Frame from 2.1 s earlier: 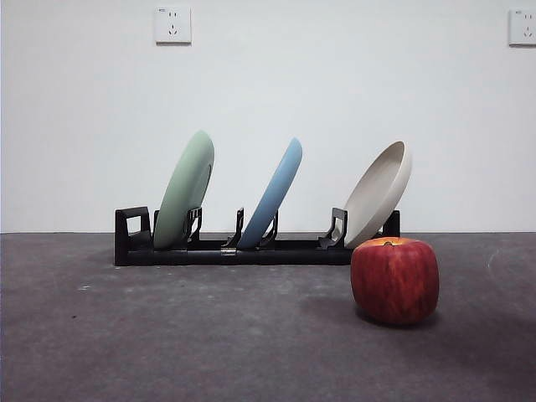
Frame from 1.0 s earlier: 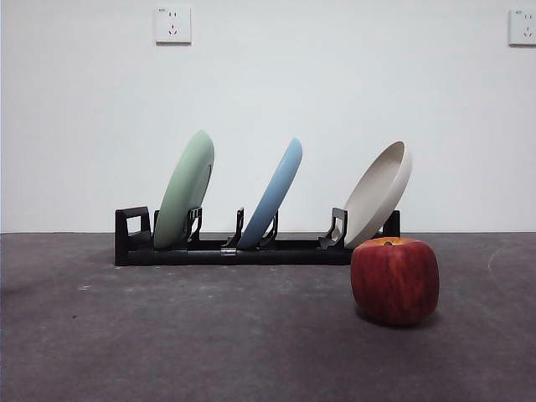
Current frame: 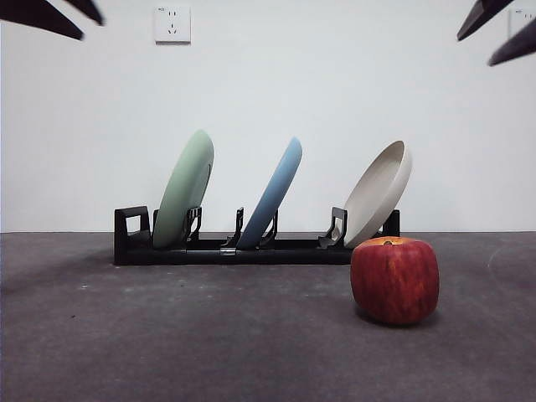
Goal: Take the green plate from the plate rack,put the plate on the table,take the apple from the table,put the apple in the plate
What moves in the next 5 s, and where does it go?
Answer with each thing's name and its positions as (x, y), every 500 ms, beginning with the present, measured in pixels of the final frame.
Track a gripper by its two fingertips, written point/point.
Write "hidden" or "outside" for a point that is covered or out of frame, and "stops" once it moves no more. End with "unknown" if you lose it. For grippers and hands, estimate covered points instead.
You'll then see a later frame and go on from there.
green plate: (184, 190) (184, 190) (184, 190) (183, 165) (168, 54) (203, 93) (210, 267) (211, 294) stops
red apple: (394, 281) (394, 281) (394, 281) (394, 281) (394, 281) (394, 281) (394, 281) (394, 281) (394, 281) (395, 281) (347, 221)
left gripper: (83, 38)/(104, 23) (159, 118)/(192, 101) (185, 143)/(206, 136) (201, 142)/(206, 142) outside outside (256, 251)/(268, 260) (247, 302)/(273, 327) outside outside outside
right gripper: (458, 40)/(489, 64) (453, 36)/(493, 69) (451, 35)/(494, 70) (451, 35)/(494, 70) (451, 35)/(494, 70) (451, 35)/(493, 70) (451, 35)/(494, 70) (431, 42)/(480, 80) (362, 119)/(438, 147) (350, 282)/(432, 271) (311, 246)/(380, 243)

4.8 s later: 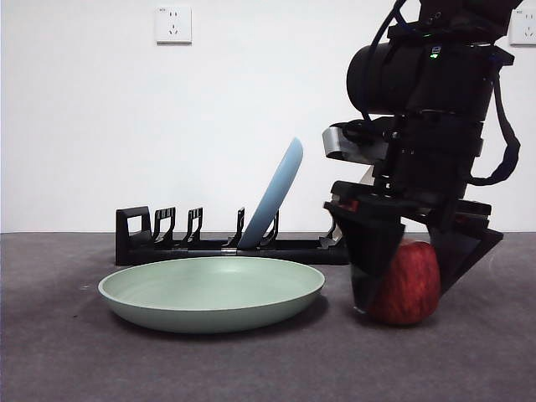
red apple: (396, 281) (287, 148) (226, 200) (215, 264) (213, 265) (209, 265) stops
left gripper: outside outside outside outside outside outside outside outside (84, 36)/(88, 31) (67, 95)/(72, 88) (57, 131)/(62, 124)
right gripper: (361, 312)/(435, 297) (249, 166)/(312, 176) (190, 222)/(253, 224) (181, 293)/(246, 282) (175, 294)/(251, 285) (180, 207)/(263, 213) (221, 60)/(297, 89) outside (367, 64)/(371, 70) (398, 118)/(401, 125) (417, 152)/(420, 159)

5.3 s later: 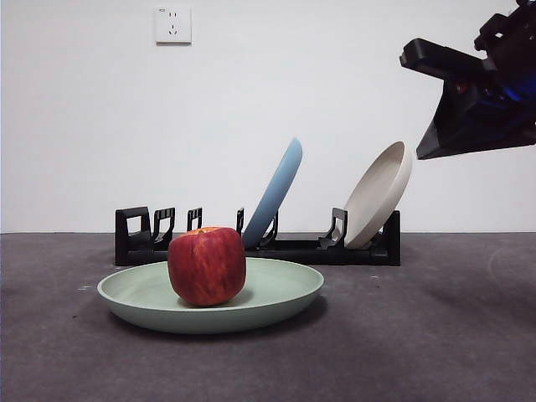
right gripper: (417, 152)/(420, 159) (417, 153)/(420, 160) (417, 154)/(420, 161) (422, 150)/(425, 157) (498, 87)/(501, 94) outside outside outside outside outside outside

